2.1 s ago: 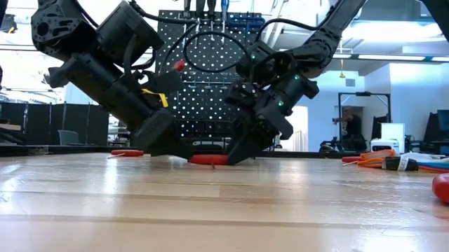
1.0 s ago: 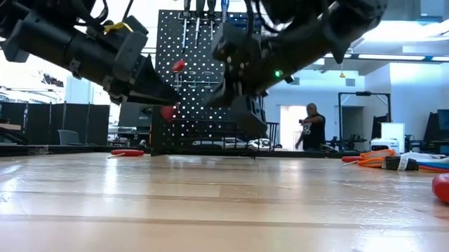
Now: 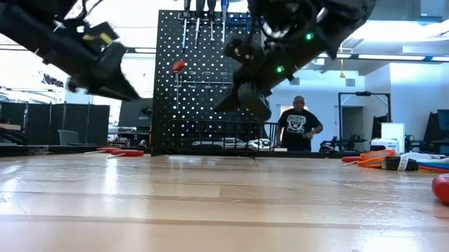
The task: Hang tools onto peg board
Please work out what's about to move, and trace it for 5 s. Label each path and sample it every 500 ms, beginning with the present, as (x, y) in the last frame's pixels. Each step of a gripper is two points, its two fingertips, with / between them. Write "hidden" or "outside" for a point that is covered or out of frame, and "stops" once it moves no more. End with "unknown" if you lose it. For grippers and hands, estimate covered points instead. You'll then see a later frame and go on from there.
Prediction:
robot's left gripper: (133, 97)/(139, 96) (101, 119)/(112, 119) (98, 127)/(107, 129) (99, 141)/(107, 145) (96, 140)/(104, 144) (98, 141)/(101, 143) (94, 142)/(100, 146) (93, 148)/(99, 151) (90, 154)/(93, 156) (84, 135)/(88, 137) (87, 138)/(91, 140)
robot's right gripper: (216, 109)/(216, 108) (228, 130)/(227, 130) (233, 135)/(232, 135) (233, 136)/(232, 136) (236, 139)/(235, 139) (238, 140)/(237, 140) (239, 140)/(238, 140) stops

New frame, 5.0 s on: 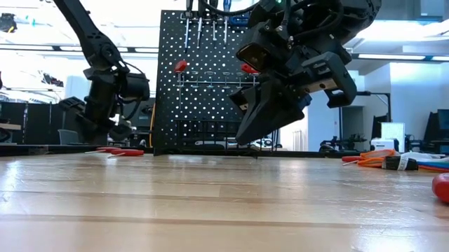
red T-handle hex key: (103, 150) (103, 150) (103, 150) (103, 150) (103, 150) (103, 150) (101, 150) (93, 152) (76, 154) stops
robot's left gripper: (87, 138)/(91, 140) (87, 148)/(91, 150) (74, 158)/(79, 160) (75, 150)/(80, 151) (78, 154)/(86, 155) (75, 158)/(80, 159) (73, 161)/(74, 161) (58, 155)/(58, 155) (19, 157)/(19, 157) (31, 136)/(41, 135) (27, 148)/(24, 153)
robot's right gripper: (242, 141)/(241, 141) (242, 141)/(241, 141) (241, 141)/(241, 141) (241, 141)/(241, 141) (241, 141)/(241, 141) (241, 140)/(240, 140) (240, 140)/(239, 140) (240, 140)/(239, 140) (230, 133)/(229, 133) (216, 121)/(216, 120) (211, 114)/(210, 114)

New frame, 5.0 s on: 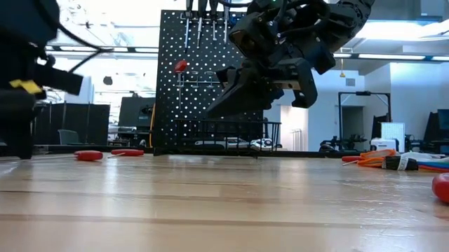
red T-handle hex key: (76, 156) (207, 172) (304, 183) (261, 179) (218, 174) (210, 170) (213, 167) (214, 167) (214, 167) (205, 161) (196, 156)
robot's left gripper: (27, 148)/(24, 153) (102, 119)/(104, 118) (149, 113)/(152, 113) (193, 154)/(194, 154) (171, 179)/(168, 179) (162, 183)/(159, 184) (157, 185)/(152, 187) (141, 164)/(139, 166) (142, 160)/(141, 163) (159, 148)/(158, 149) (170, 144)/(172, 144)
robot's right gripper: (211, 114)/(210, 114) (213, 117)/(213, 117) (292, 125)/(291, 125) (373, 180)/(371, 181) (235, 116)/(235, 116) (291, 145)/(290, 146) (230, 143)/(230, 143) (203, 111)/(203, 113) (229, 129)/(217, 130) (224, 157)/(212, 152) (221, 173)/(217, 171)

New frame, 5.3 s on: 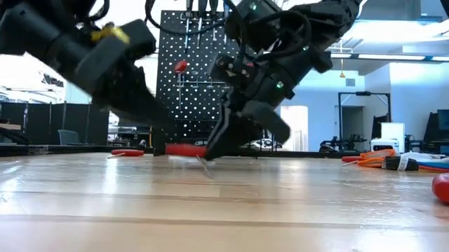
red T-handle hex key: (191, 153) (175, 155) (159, 157) (144, 158) (149, 136) (155, 113) (161, 94) (168, 88) (175, 83) stops
robot's left gripper: (173, 128)/(175, 126) (163, 104)/(170, 98) (161, 107)/(167, 103) (122, 140)/(124, 146) (135, 157)/(132, 158) (132, 162)/(132, 162) (155, 92)/(155, 92) (154, 82)/(154, 82) (152, 80)/(155, 82) (182, 71)/(184, 70) (184, 70)/(185, 69)
robot's right gripper: (211, 158)/(209, 155) (200, 110)/(200, 105) (191, 98)/(191, 97) (179, 119)/(180, 119) (191, 133)/(190, 133) (184, 126)/(185, 127) (165, 93)/(172, 101) (166, 84)/(170, 89) (195, 95)/(196, 96) stops

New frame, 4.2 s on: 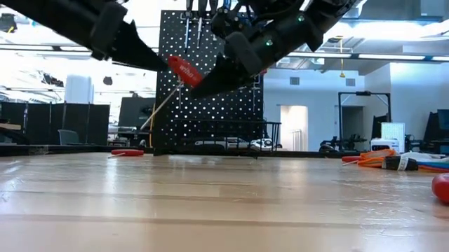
red T-handle hex key: (178, 80) (178, 80) (177, 73) (178, 40) (185, 27) (196, 30) (200, 54) (196, 73) stops
robot's left gripper: (162, 67)/(167, 67) (182, 69)/(184, 67) (185, 67)/(185, 66) (171, 19)/(172, 18) outside (192, 25)/(193, 24) (198, 43)/(200, 43) (195, 54)/(199, 54) (197, 45)/(204, 45) (152, 54)/(156, 55) (112, 131)/(122, 131)
robot's right gripper: (195, 95)/(195, 96) (195, 95)/(195, 95) (195, 97)/(196, 97) (216, 109)/(218, 110) (212, 97)/(214, 98) (211, 96)/(213, 97) (212, 98)/(214, 99) (213, 100)/(214, 100) (213, 101)/(215, 102) (213, 100)/(214, 101) (210, 90)/(211, 91)

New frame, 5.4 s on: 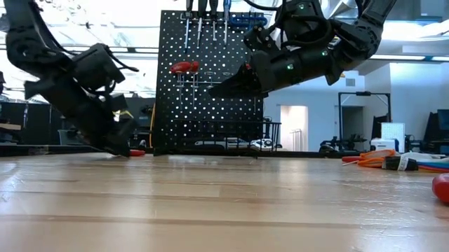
red T-handle hex key: (194, 75) (208, 74) (217, 74) (217, 74) (214, 74) (208, 75) (205, 76) stops
red T-handle hex key: (128, 153) (122, 151) (122, 140) (125, 131) (122, 138) (121, 137) (121, 126) (127, 96) (136, 67) (141, 47) (144, 31)
black pegboard: (210, 83) (221, 82) (227, 82) (227, 82) (225, 82) (222, 83) stops
robot's left gripper: (118, 157)/(126, 159) (117, 162)/(117, 162) (102, 136)/(102, 136) (106, 131)/(106, 131) (100, 145)/(100, 145) (101, 144)/(101, 144) (101, 129)/(101, 129) (101, 113)/(101, 113) (116, 52)/(116, 52) (112, 37)/(112, 37) (125, 52)/(124, 50)
robot's right gripper: (211, 93)/(212, 94) (211, 97)/(213, 97) (219, 115)/(221, 114) (223, 107)/(225, 106) (221, 128)/(222, 126) (207, 133)/(208, 131) (199, 99)/(201, 97) (226, 56)/(226, 56) (208, 46)/(203, 51) (156, 19)/(149, 7) (158, 33)/(157, 33)

